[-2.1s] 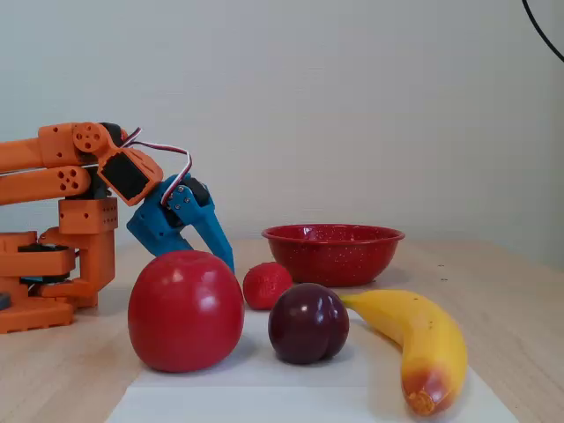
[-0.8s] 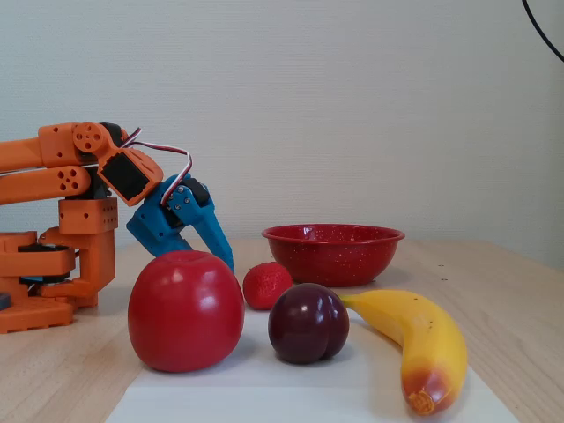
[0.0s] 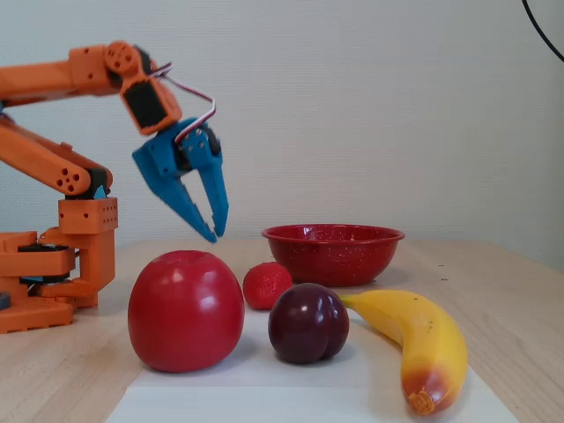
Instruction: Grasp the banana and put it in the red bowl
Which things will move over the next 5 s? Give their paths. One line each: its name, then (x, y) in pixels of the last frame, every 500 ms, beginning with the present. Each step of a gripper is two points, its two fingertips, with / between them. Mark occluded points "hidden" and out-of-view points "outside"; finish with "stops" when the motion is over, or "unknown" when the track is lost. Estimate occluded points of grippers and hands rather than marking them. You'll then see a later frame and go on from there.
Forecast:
blue gripper: (214, 241)/(220, 235) (250, 230)/(257, 224) (285, 218)/(294, 212) (321, 206)/(331, 201) (341, 242)/(382, 234) (343, 277)/(436, 263) (345, 305)/(464, 282) (358, 330)/(494, 292) (364, 341)/(498, 305) (368, 348)/(493, 318) (373, 349)/(476, 331)

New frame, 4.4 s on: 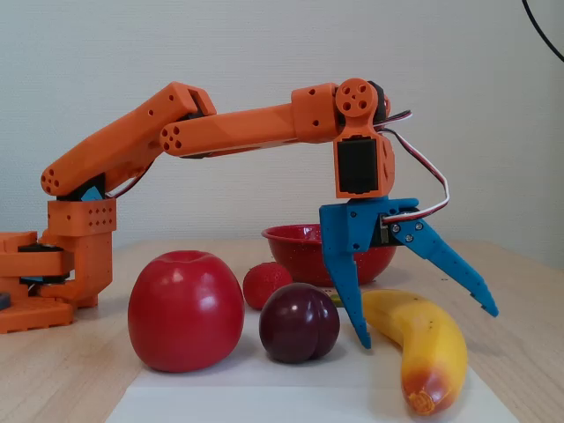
yellow banana: (420, 338) (414, 340) (408, 341) (400, 335) (380, 302) (361, 268) (332, 205) (307, 159) (297, 133) (314, 173) (363, 216)
blue gripper: (368, 347)/(496, 315) (372, 349)/(479, 328) (376, 351)/(463, 341) (377, 345)/(446, 345) (362, 310)/(431, 313) (347, 275)/(415, 281) (320, 207)/(384, 215) (293, 169)/(349, 168) (295, 151)/(335, 135) (312, 193)/(343, 169) (315, 223)/(352, 195)

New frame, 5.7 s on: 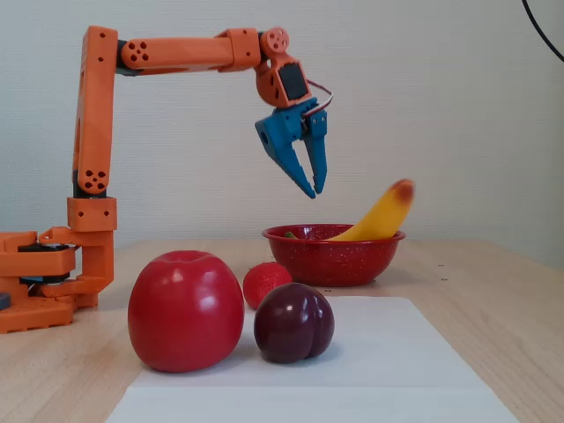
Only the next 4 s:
blue gripper: (313, 197)/(319, 193) (285, 184)/(290, 179) (258, 172)/(262, 165) (240, 176)/(242, 167) (261, 221)/(262, 213) (257, 248)/(260, 239) (228, 281)/(234, 273) stops

